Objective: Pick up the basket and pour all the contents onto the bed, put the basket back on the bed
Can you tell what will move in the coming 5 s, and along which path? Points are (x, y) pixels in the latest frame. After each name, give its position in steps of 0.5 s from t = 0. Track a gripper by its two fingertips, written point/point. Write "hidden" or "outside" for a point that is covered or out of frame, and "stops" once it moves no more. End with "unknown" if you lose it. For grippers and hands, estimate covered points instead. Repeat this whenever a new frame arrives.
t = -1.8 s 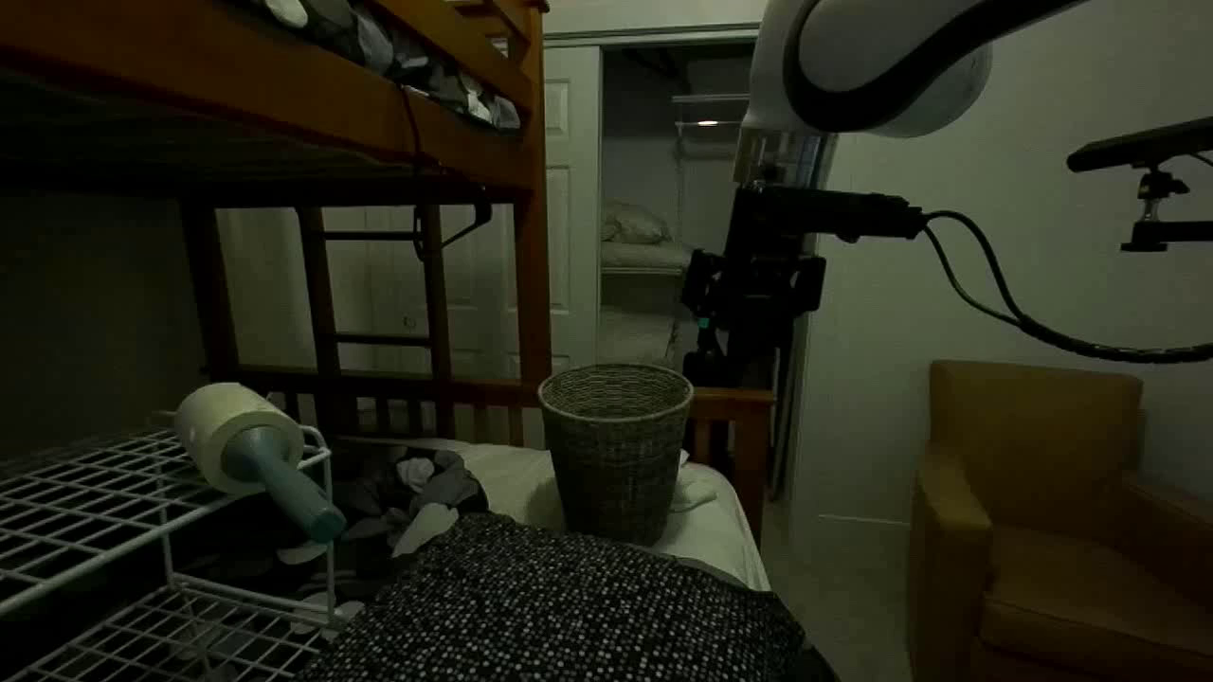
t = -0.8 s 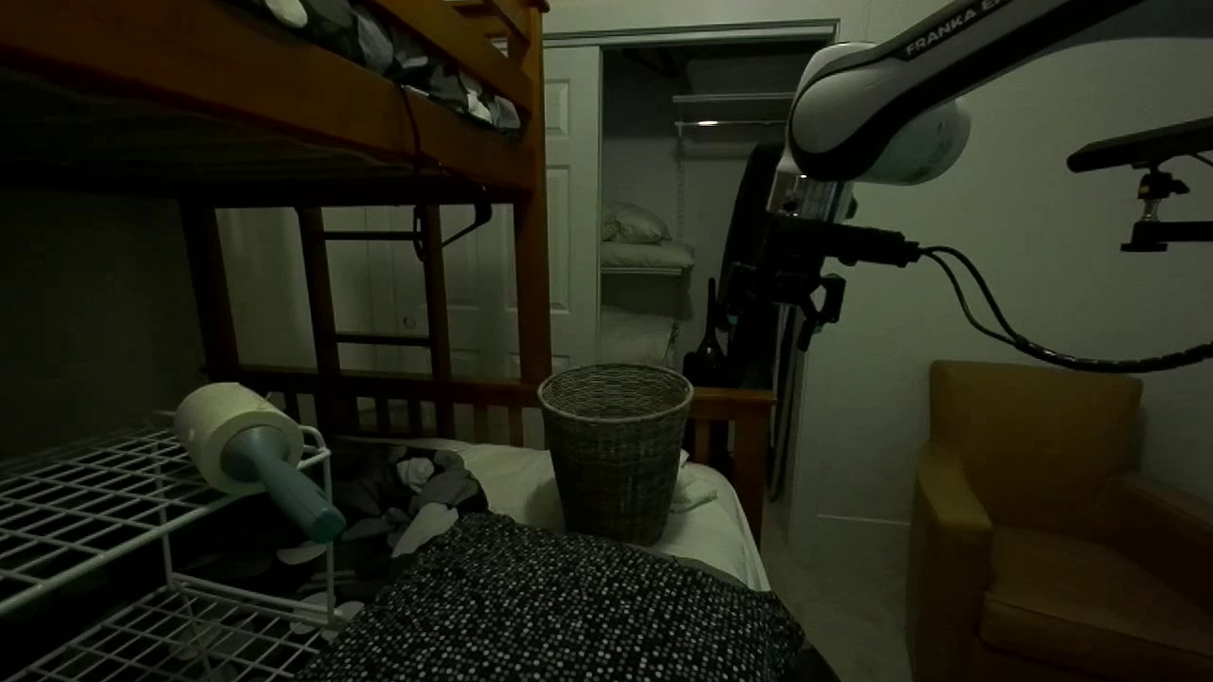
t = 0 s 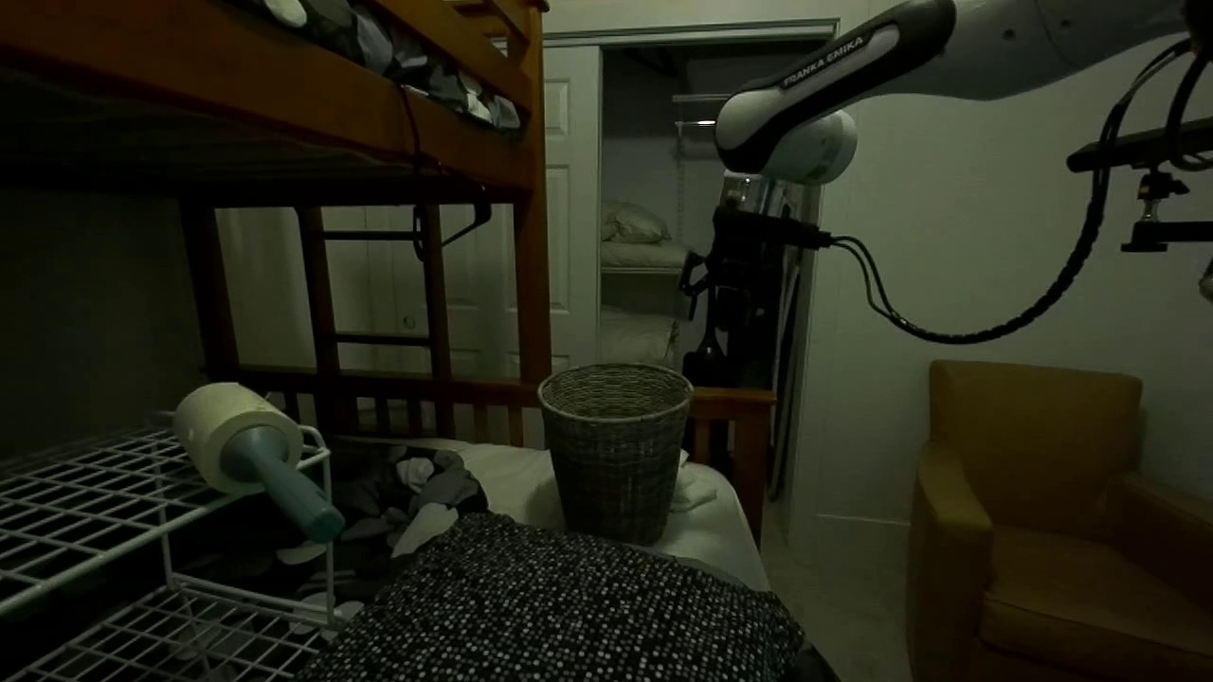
woven wicker basket: (616, 451) (616, 451) (616, 451) (616, 451) (616, 451) (616, 451) (616, 451) (615, 451) (608, 448) (590, 423) (589, 386)
gripper: (747, 329)/(694, 321) (720, 336)/(670, 324) (708, 366)/(660, 357) (706, 378)/(659, 375) (716, 375)/(670, 374) (704, 377)/(660, 374) (685, 394)/(642, 392) (674, 400)/(650, 403) (664, 401)/(658, 403) (633, 366)/(628, 367) (630, 319)/(625, 322)

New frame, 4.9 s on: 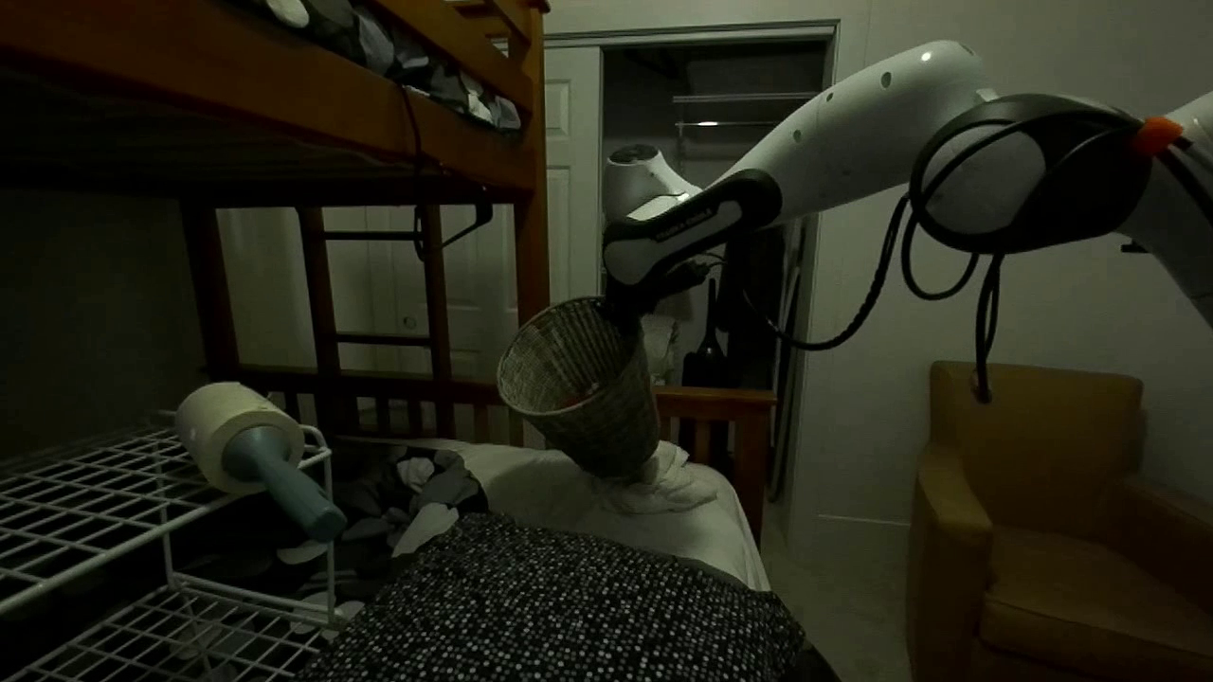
woven wicker basket: (584, 388) (602, 378) (621, 367) (629, 354) (635, 340) (647, 327) (671, 313) (656, 301) (641, 289) (647, 271) (646, 255)
red plastic bowl: (580, 411) (598, 408) (616, 406) hidden hidden hidden hidden hidden (527, 508) (541, 506) (544, 511)
gripper: (629, 329)/(624, 331) (630, 298)/(625, 301) (645, 300)/(641, 304) (647, 262)/(644, 268) (643, 261)/(641, 267) (630, 240)/(629, 246) (639, 232)/(640, 238) (639, 235)/(641, 241) (593, 220)/(596, 226) (588, 210)/(592, 215) (577, 201)/(582, 204)

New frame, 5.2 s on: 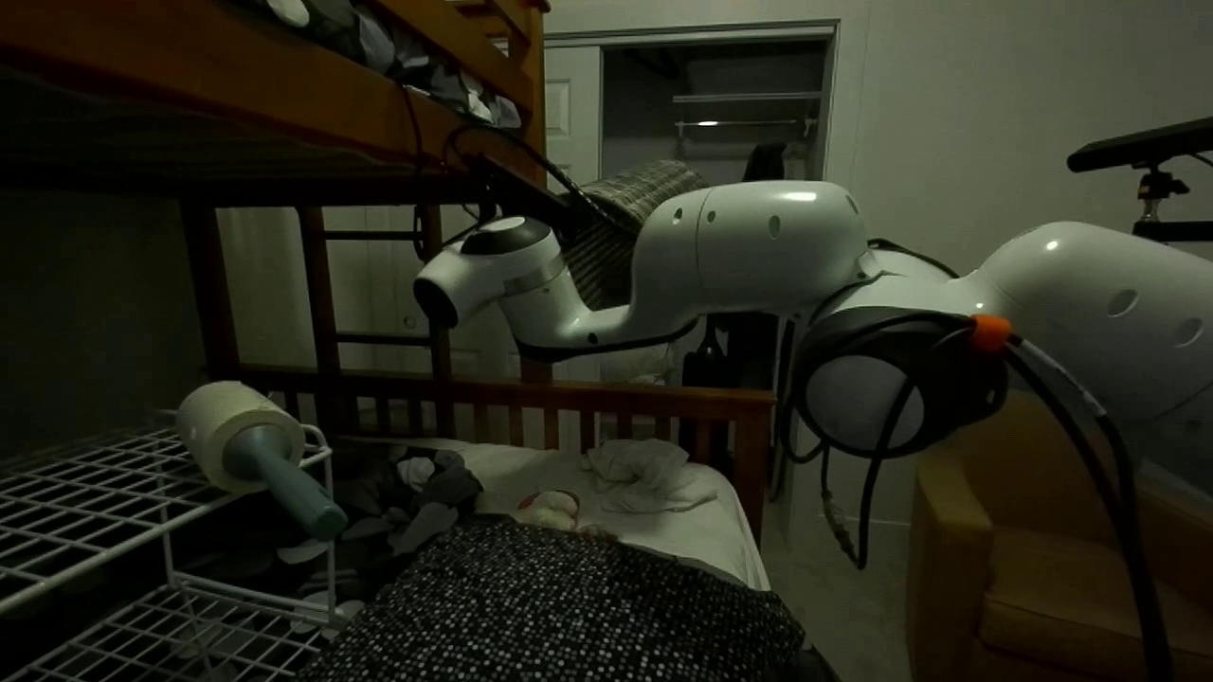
woven wicker basket: (639, 250) (633, 286) (624, 320) (615, 357) (595, 345) (609, 354) (605, 358) (635, 337) (620, 354) (588, 353) (570, 347)
gripper: (558, 195)/(564, 199) (553, 192)/(557, 197) (585, 247)/(587, 252) (610, 287)/(611, 293) (622, 278)/(621, 284) (636, 298)/(633, 303) (646, 297)/(642, 302) (680, 288)/(675, 291) (665, 308)/(660, 310) (636, 315)/(631, 315) (625, 310)/(620, 309)

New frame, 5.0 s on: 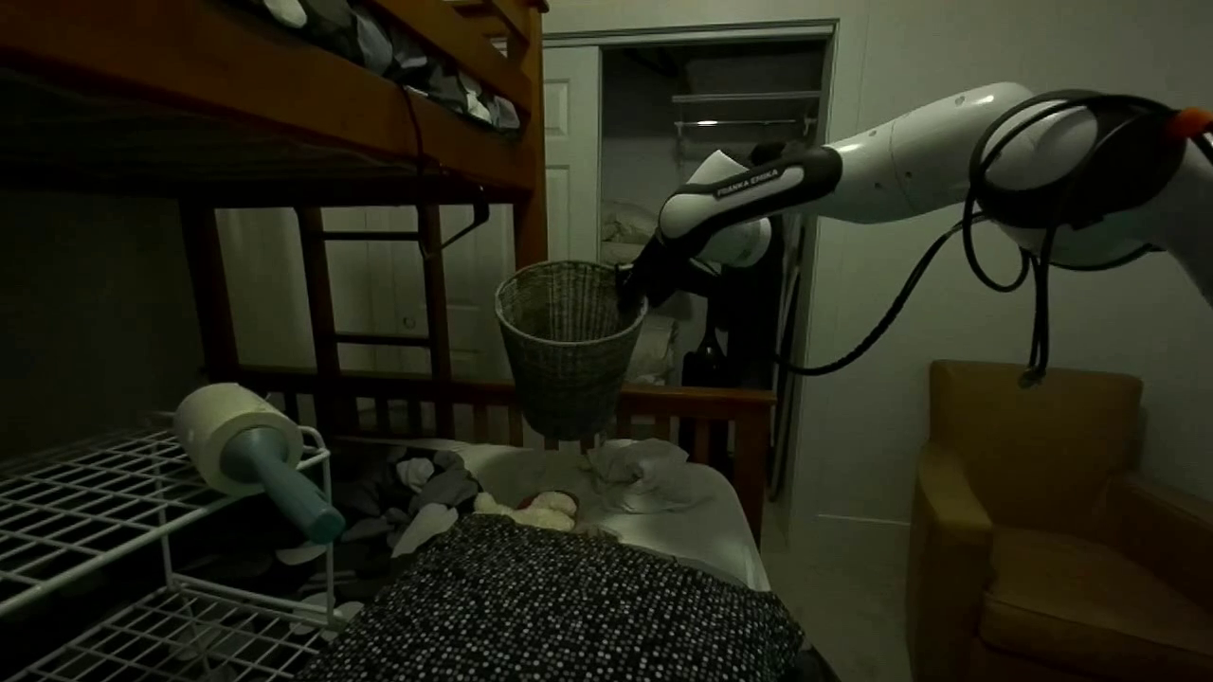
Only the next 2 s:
woven wicker basket: (570, 347) (572, 375) (560, 385) (546, 393) (536, 400)
gripper: (625, 310)/(620, 309) (624, 334)/(620, 333) (607, 335)/(603, 333) (597, 354)/(593, 352) (592, 369)/(588, 367)

